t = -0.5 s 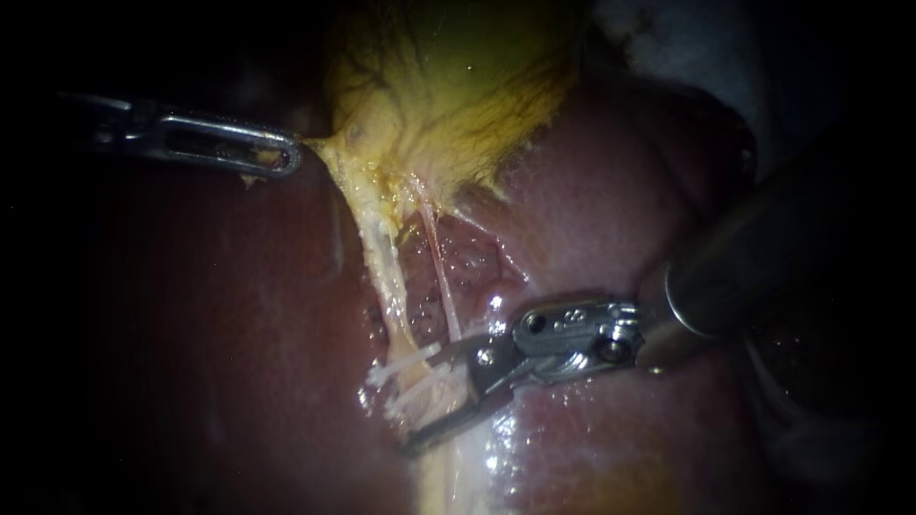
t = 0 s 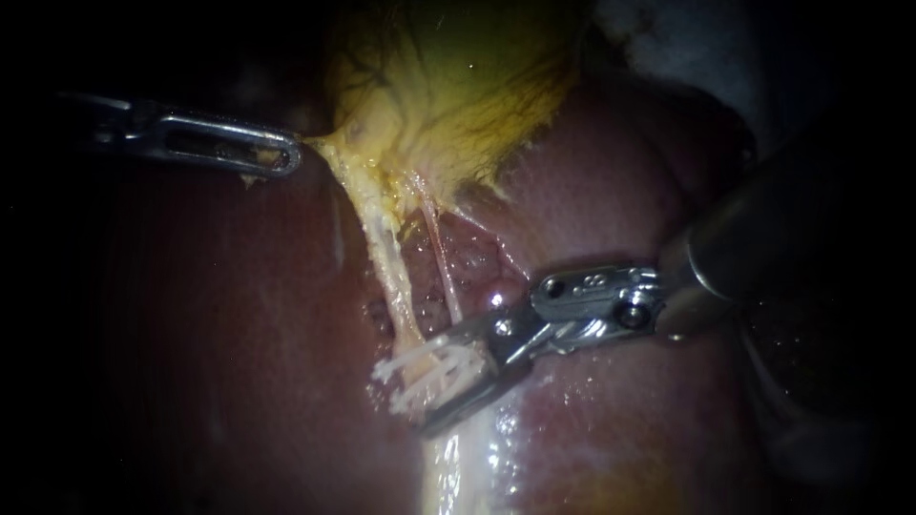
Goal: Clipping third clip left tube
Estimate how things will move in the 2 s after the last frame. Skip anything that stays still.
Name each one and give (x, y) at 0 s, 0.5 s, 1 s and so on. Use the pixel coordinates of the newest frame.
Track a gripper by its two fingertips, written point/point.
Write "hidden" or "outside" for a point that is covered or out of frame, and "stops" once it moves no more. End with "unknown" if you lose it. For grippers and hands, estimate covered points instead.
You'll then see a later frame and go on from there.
white surgical clip: (445, 381) (429, 343) (401, 321) (372, 298) (358, 288)
right gripper: (418, 432)/(396, 368) (411, 396)/(379, 330) (372, 361)/(357, 314) (334, 326)/(334, 297) (316, 309)/(316, 289)

